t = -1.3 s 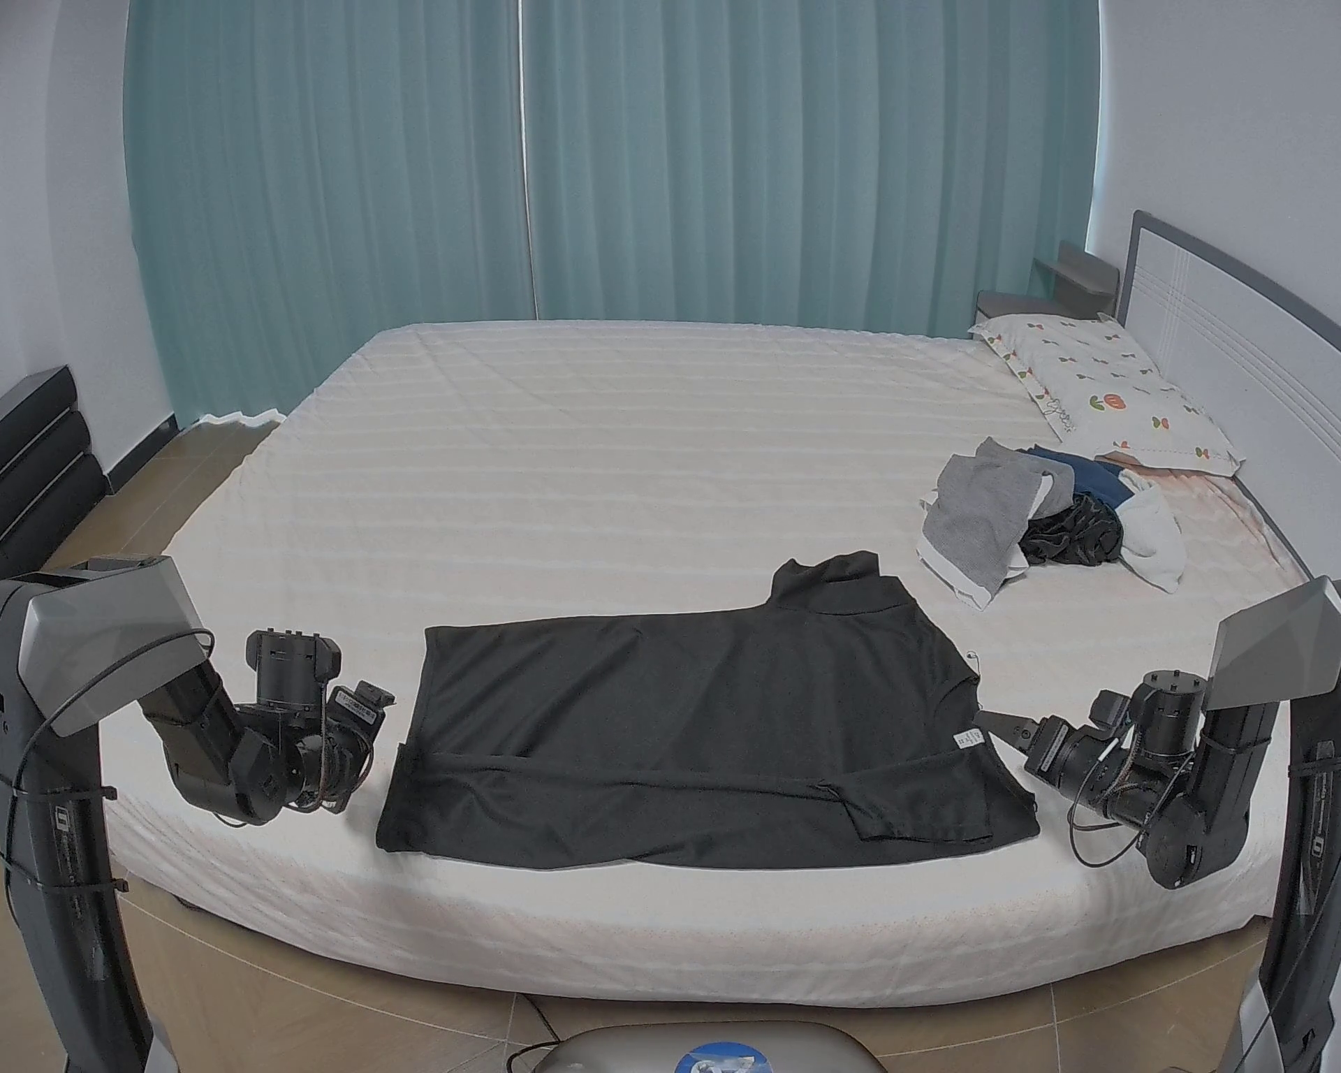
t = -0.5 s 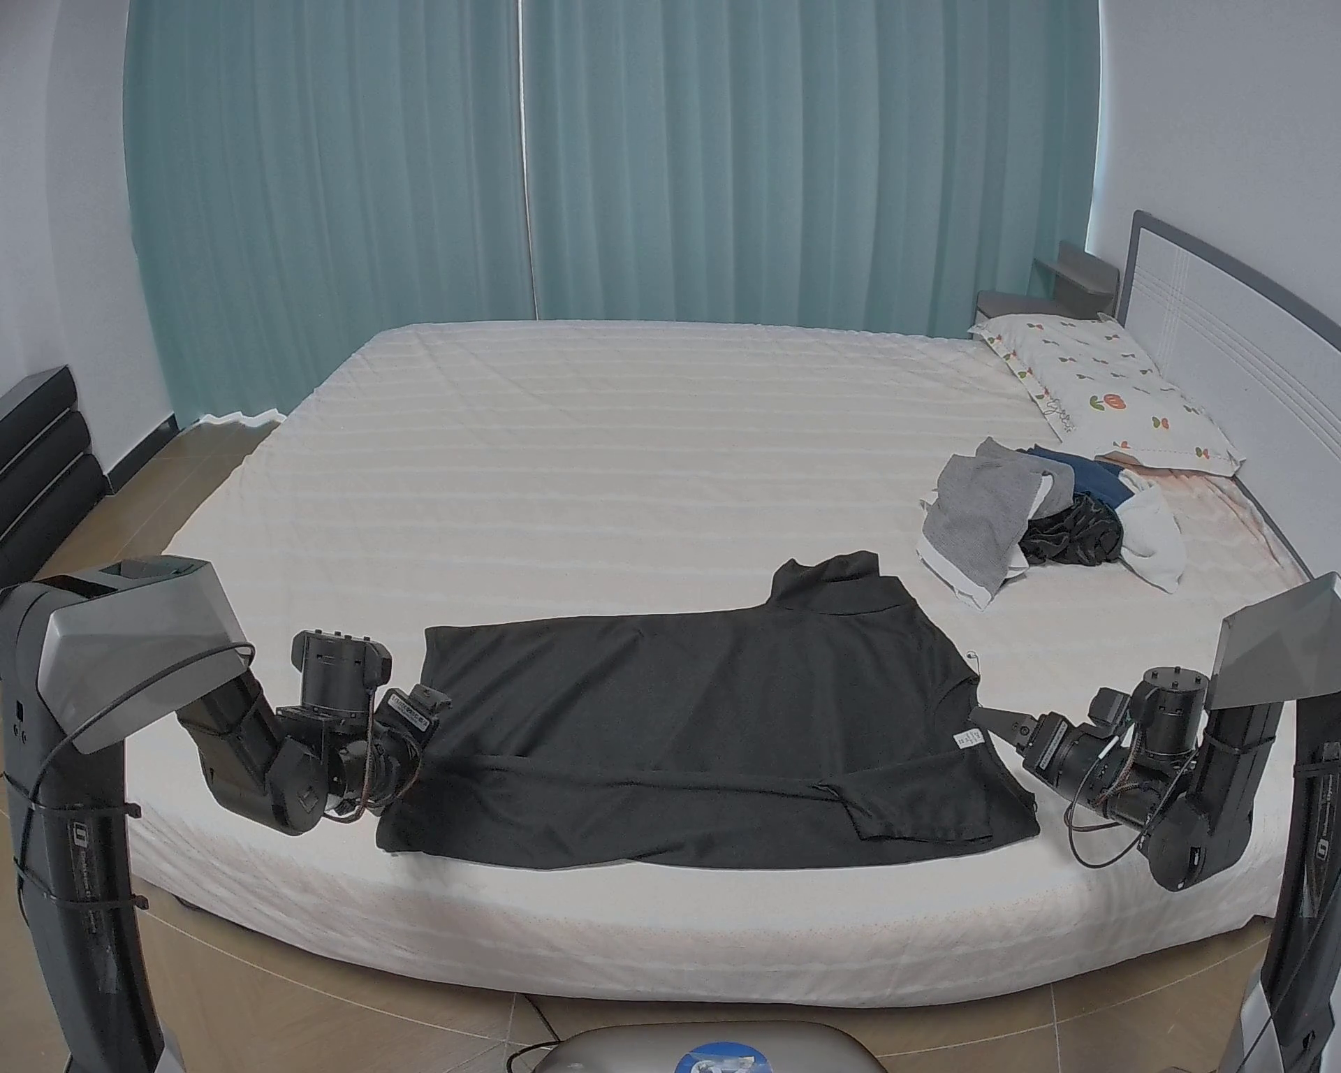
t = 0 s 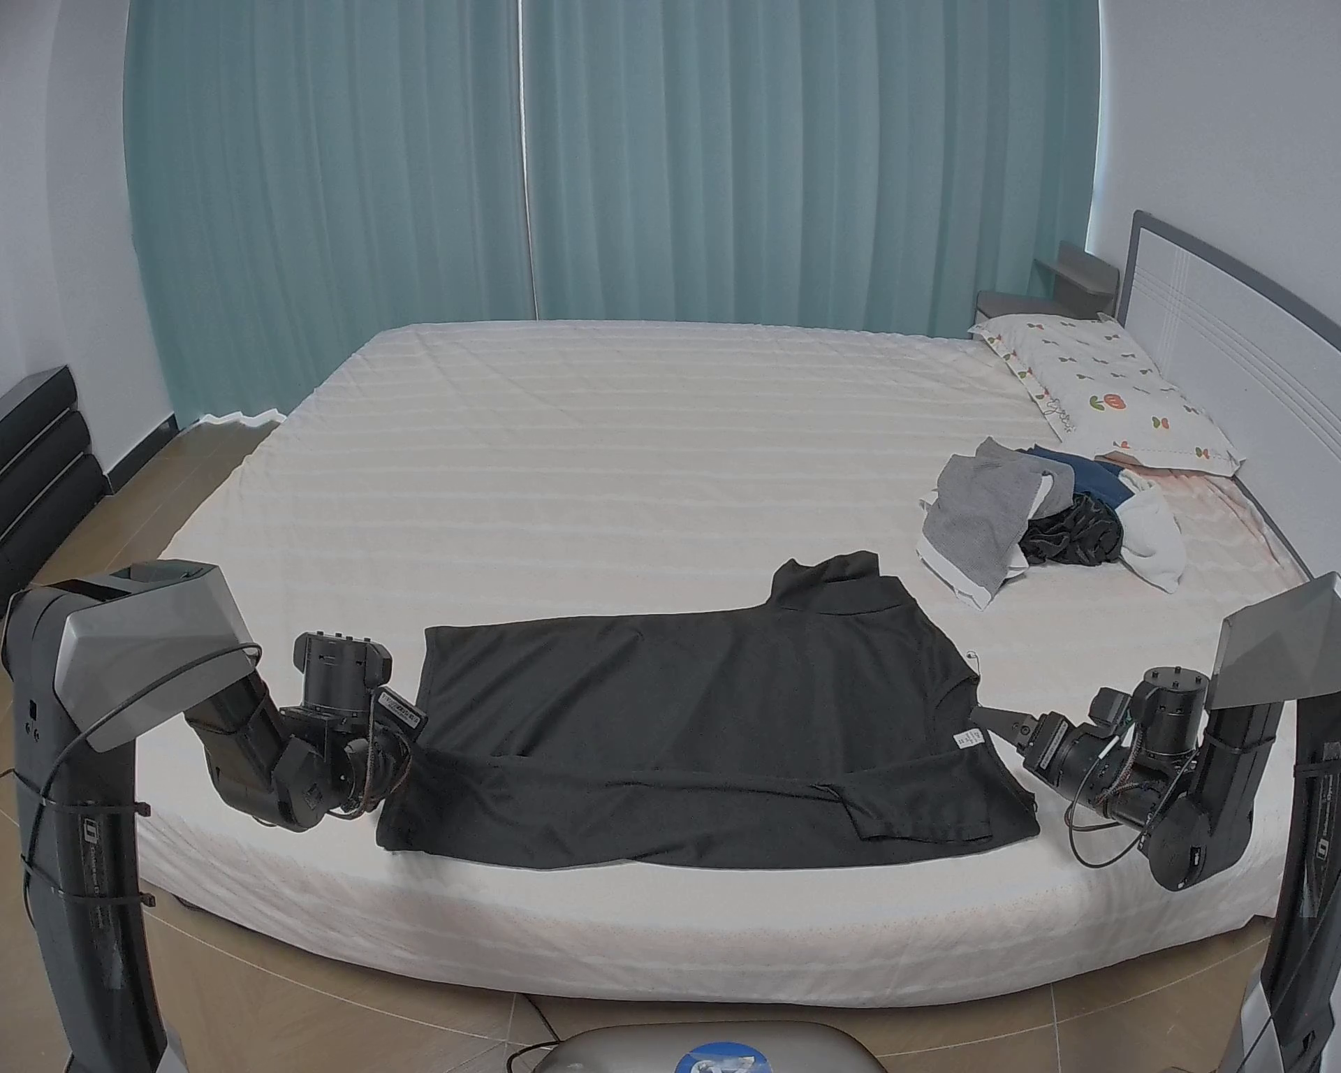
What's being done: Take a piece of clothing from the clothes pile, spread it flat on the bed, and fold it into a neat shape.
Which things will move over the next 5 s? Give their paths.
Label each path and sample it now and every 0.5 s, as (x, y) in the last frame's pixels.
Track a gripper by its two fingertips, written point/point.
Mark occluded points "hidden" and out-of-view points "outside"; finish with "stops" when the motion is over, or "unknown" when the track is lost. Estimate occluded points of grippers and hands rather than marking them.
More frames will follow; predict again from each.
robot's left gripper: (403, 738)/(405, 734) (390, 744)/(392, 740) (364, 779)/(401, 702) (360, 779)/(389, 697) (359, 777)/(390, 694) (359, 777)/(389, 695) (359, 779)/(391, 698) (382, 840)/(429, 766) (391, 878)/(455, 817) (408, 840)/(430, 820) (409, 822)/(413, 818)
robot's right gripper: (979, 707)/(1023, 742) (980, 708)/(1023, 743) (970, 688)/(1018, 725) (951, 747)/(997, 803) (952, 766)/(1003, 813) (977, 803)/(982, 807) (984, 795)/(999, 807) (975, 784)/(1026, 830) (978, 793)/(1029, 838) (975, 804)/(1028, 847) (961, 808)/(1017, 850)

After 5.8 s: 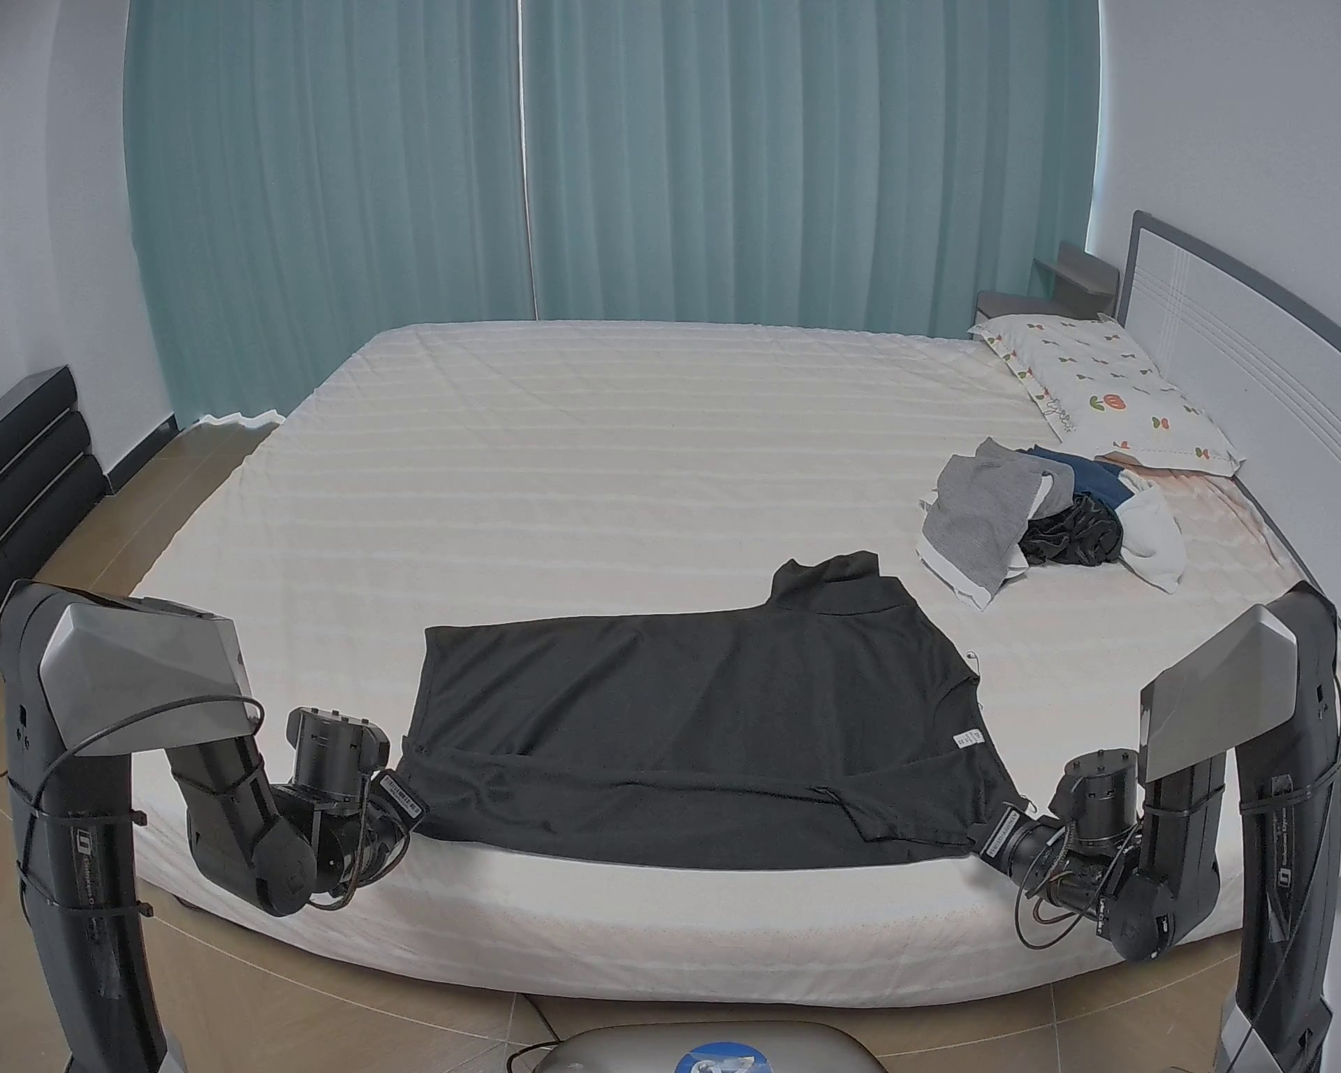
black T-shirt: (723, 731) (725, 736) (723, 746) (721, 752) (721, 752) (721, 794) (719, 811) stops
robot's left gripper: (398, 816)/(401, 812) (384, 818)/(388, 815) (382, 846)/(386, 843) (358, 871)/(408, 840) (328, 820)/(396, 765) (349, 797)/(410, 739) (367, 828)/(430, 775) (379, 820)/(382, 817) (366, 814)/(369, 811) stops
robot's right gripper: (976, 824)/(980, 827) (989, 836)/(992, 838) (990, 851)/(994, 853) (970, 843)/(1014, 866) (1011, 768)/(1065, 810) (1021, 752)/(1071, 797) (1016, 764)/(1066, 809) (1010, 772)/(1062, 816) (986, 757)/(1044, 790) (958, 783)/(1010, 803) (941, 818)/(992, 829)

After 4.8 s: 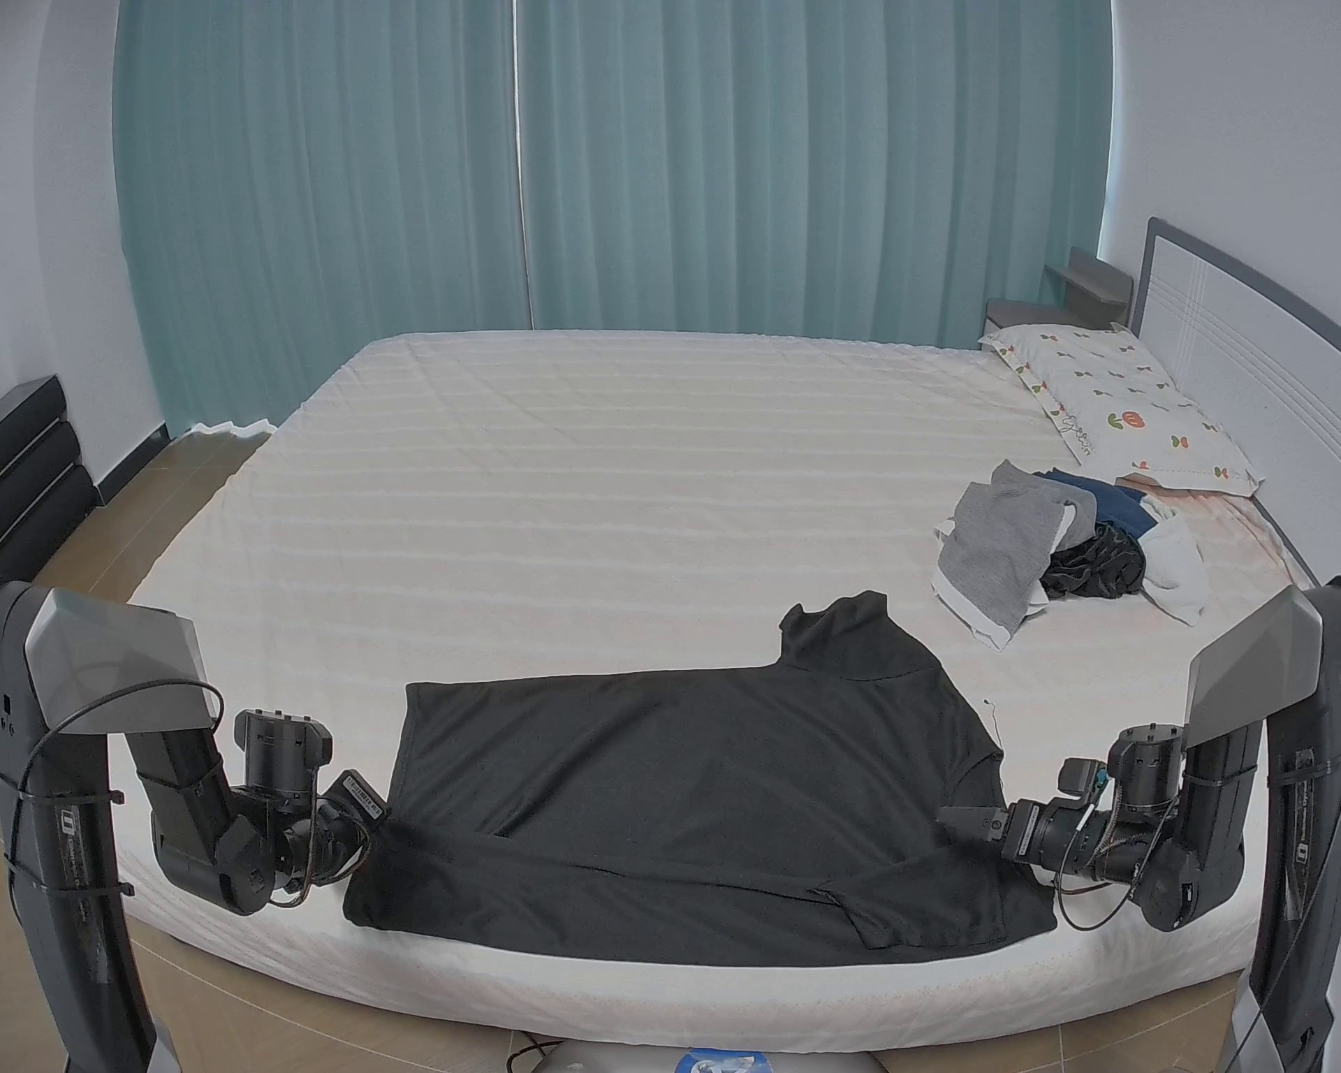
black T-shirt: (719, 811) (719, 811) (719, 811) (719, 808) (719, 807) (719, 807) (720, 807) (735, 812) (743, 819) (743, 826) (742, 833)
robot's left gripper: (369, 816)/(372, 812) (369, 817)/(372, 813) (371, 820)/(374, 816) (371, 821)/(374, 818) (368, 818)/(371, 815) (352, 838)/(388, 798) (339, 842)/(396, 785) (337, 841)/(394, 784) (337, 830)/(393, 771) (340, 763)/(395, 703) (386, 712)/(449, 665)
robot's right gripper: (945, 806)/(996, 819) (965, 831)/(984, 833) (990, 822)/(992, 823) (996, 792)/(998, 793) (995, 791)/(998, 792) (979, 789)/(1010, 800) (990, 755)/(1030, 790) (998, 743)/(1037, 780) (996, 744)/(1036, 780) (994, 747)/(1035, 783) (985, 753)/(1027, 788)

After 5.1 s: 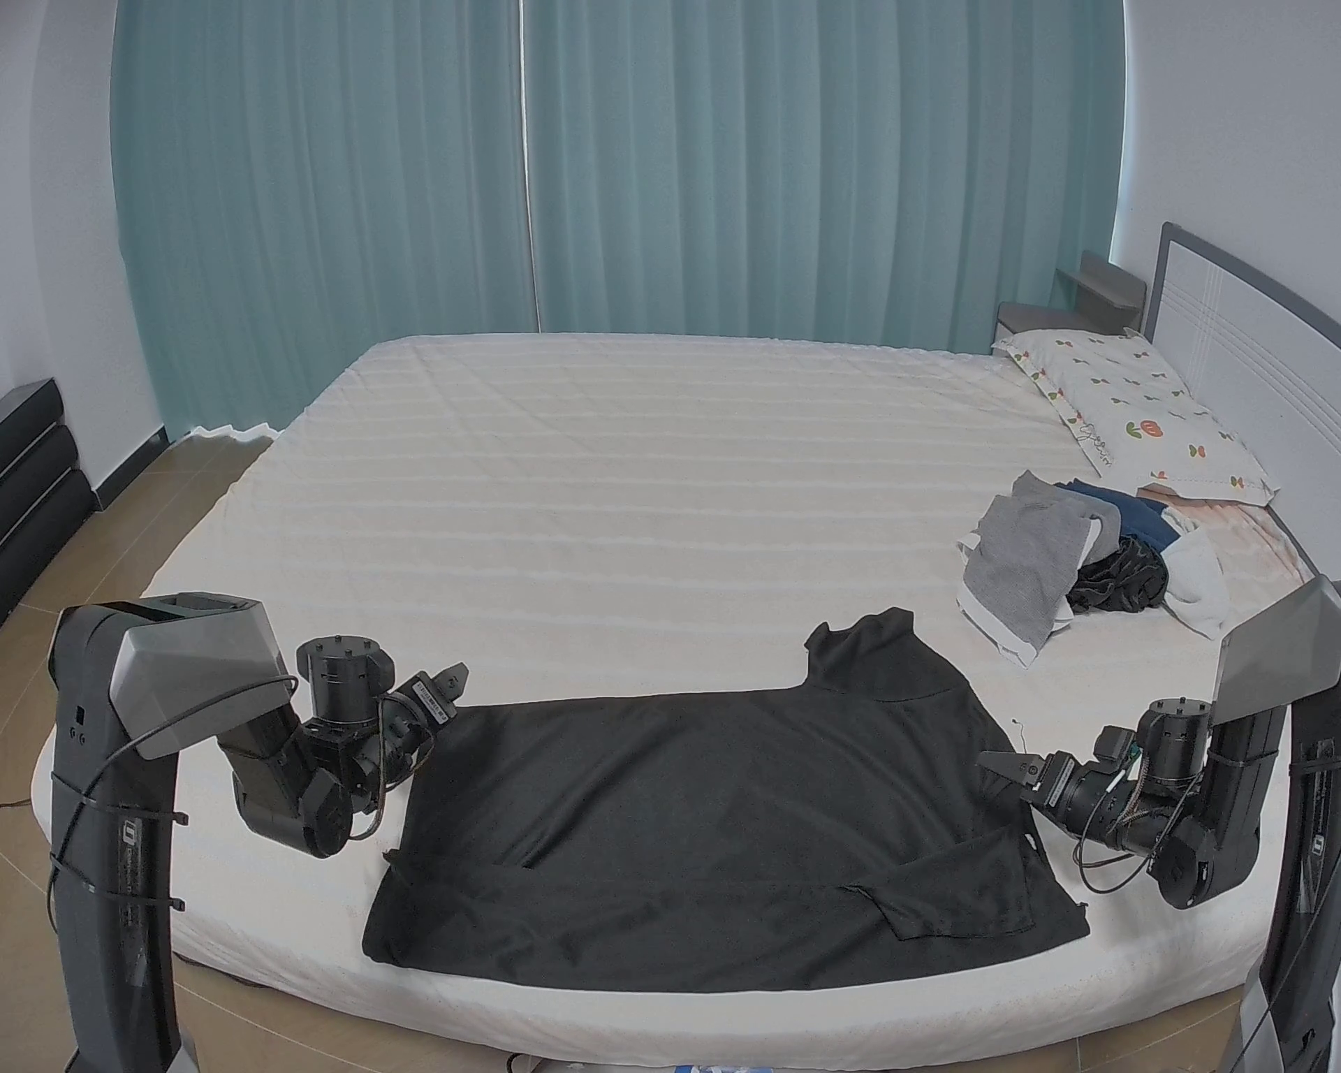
robot's left gripper: (395, 714)/(458, 668) (407, 723)/(471, 679) (432, 714)/(455, 698) (423, 693)/(426, 690) (414, 688)/(417, 685) (415, 698)/(418, 695) (410, 699)/(413, 696) (409, 696)/(412, 693) (387, 675)/(390, 671) stops
robot's right gripper: (984, 753)/(1026, 788) (980, 754)/(1023, 789) (979, 755)/(1022, 789) (961, 713)/(1011, 741) (929, 640)/(988, 666) (909, 639)/(969, 662) (914, 649)/(961, 667) (964, 648)/(967, 650) (979, 607)/(982, 608) (977, 623)/(980, 625) (999, 616)/(1002, 618)

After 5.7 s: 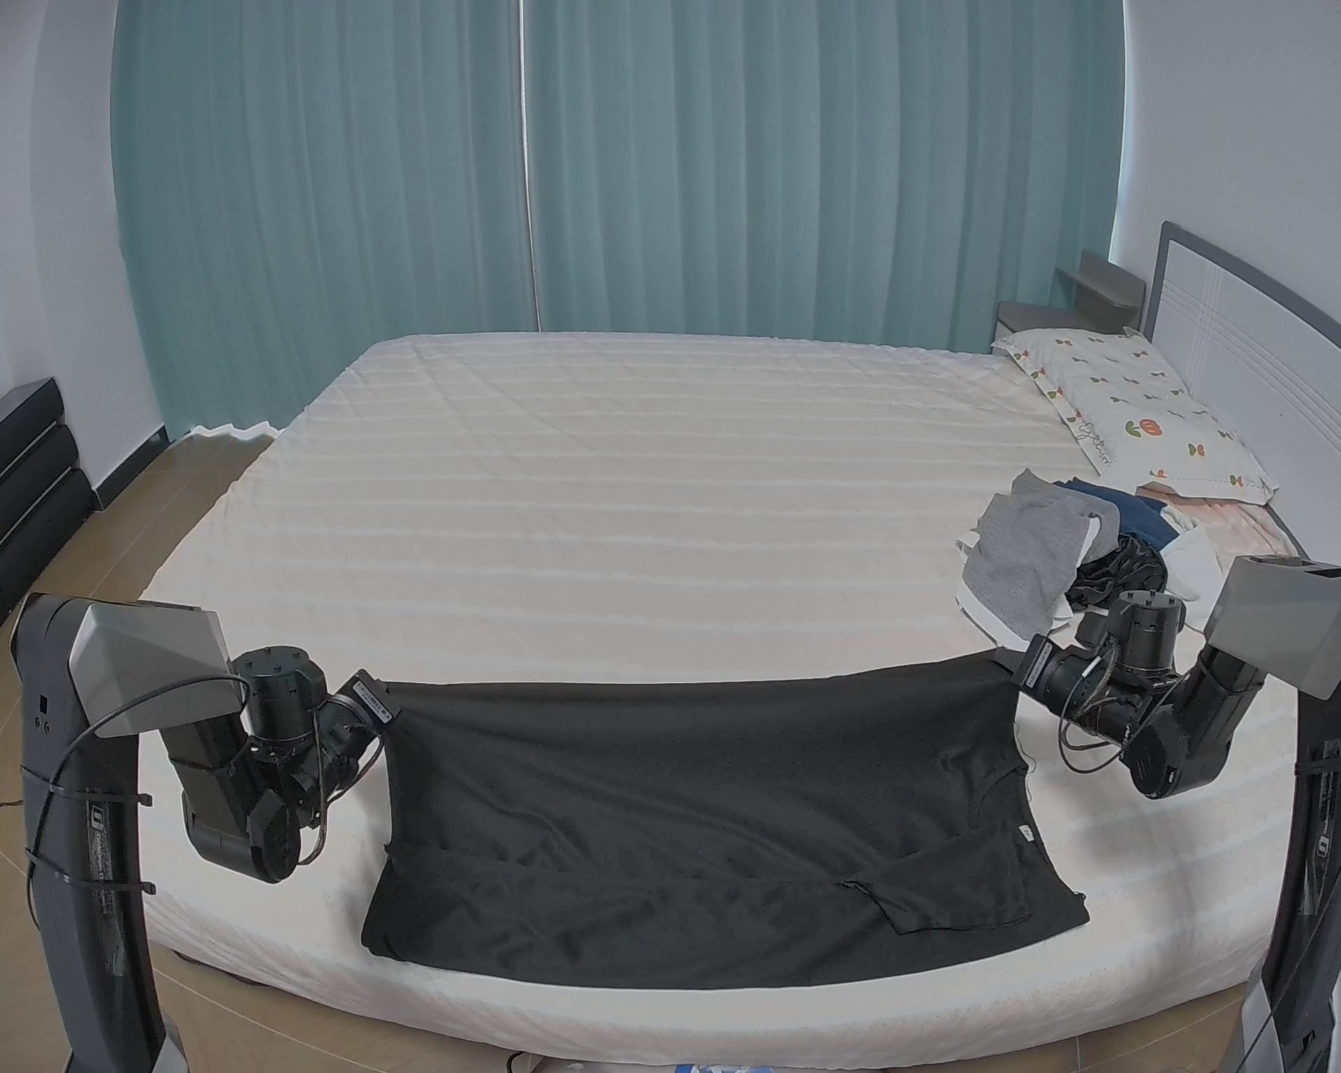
black T-shirt: (717, 826) (720, 853) (725, 871) stops
robot's left gripper: (374, 687)/(377, 684) (370, 727)/(373, 725) (378, 810)/(382, 808) (382, 831)/(385, 829) (365, 845)/(410, 822) (344, 847)/(410, 811) (324, 774)/(382, 725) (369, 771)/(427, 722) (387, 783)/(444, 737) (404, 763)/(407, 760) (396, 762)/(399, 758)
robot's right gripper: (1005, 648)/(1007, 650) (1029, 724)/(1032, 726) (1022, 790)/(1025, 791) (1016, 814)/(1019, 815) (1013, 816)/(1017, 818) (994, 785)/(1044, 813) (1005, 752)/(1051, 790) (1005, 746)/(1049, 786) (998, 751)/(1042, 790) (1000, 732)/(1041, 774) (995, 733)/(1037, 774)

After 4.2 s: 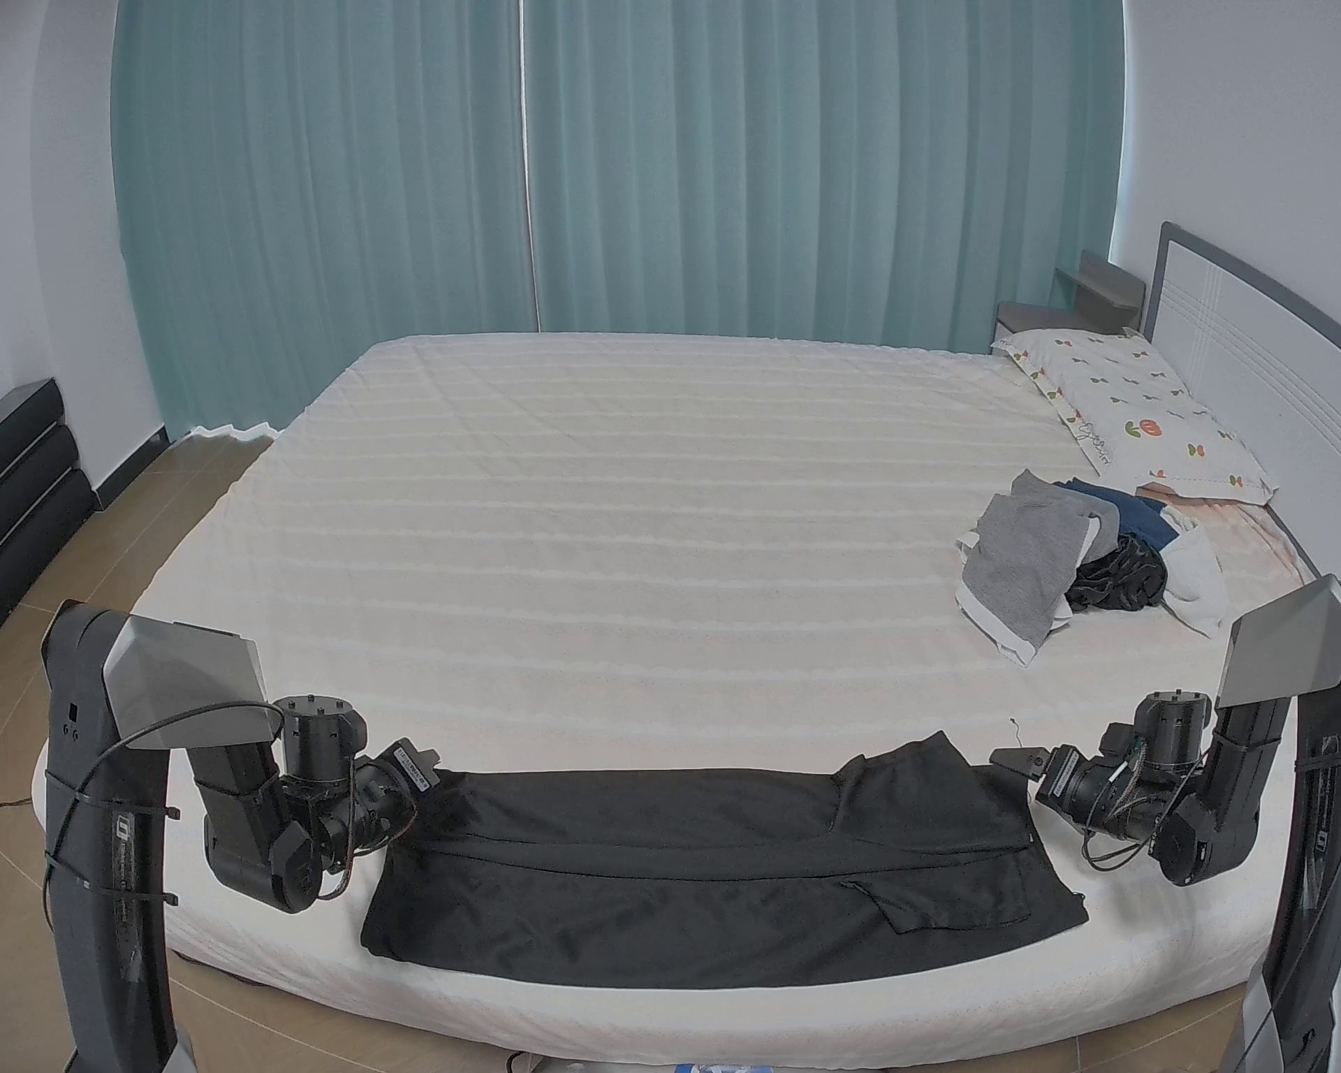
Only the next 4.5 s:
robot's left gripper: (410, 772)/(434, 753) (397, 761)/(400, 758) (396, 762)/(399, 759) (392, 762)/(395, 758) (389, 762)/(392, 758) (389, 763)/(392, 759) (366, 791)/(418, 735) stops
robot's right gripper: (998, 749)/(1042, 789) (996, 732)/(1038, 774) (996, 739)/(1030, 771) (1020, 751)/(1022, 753) (1026, 747)/(1028, 749) (1026, 744)/(1029, 747) (1009, 709)/(1049, 749) (968, 734)/(1016, 761) (932, 747)/(983, 770) (951, 746)/(1001, 771)

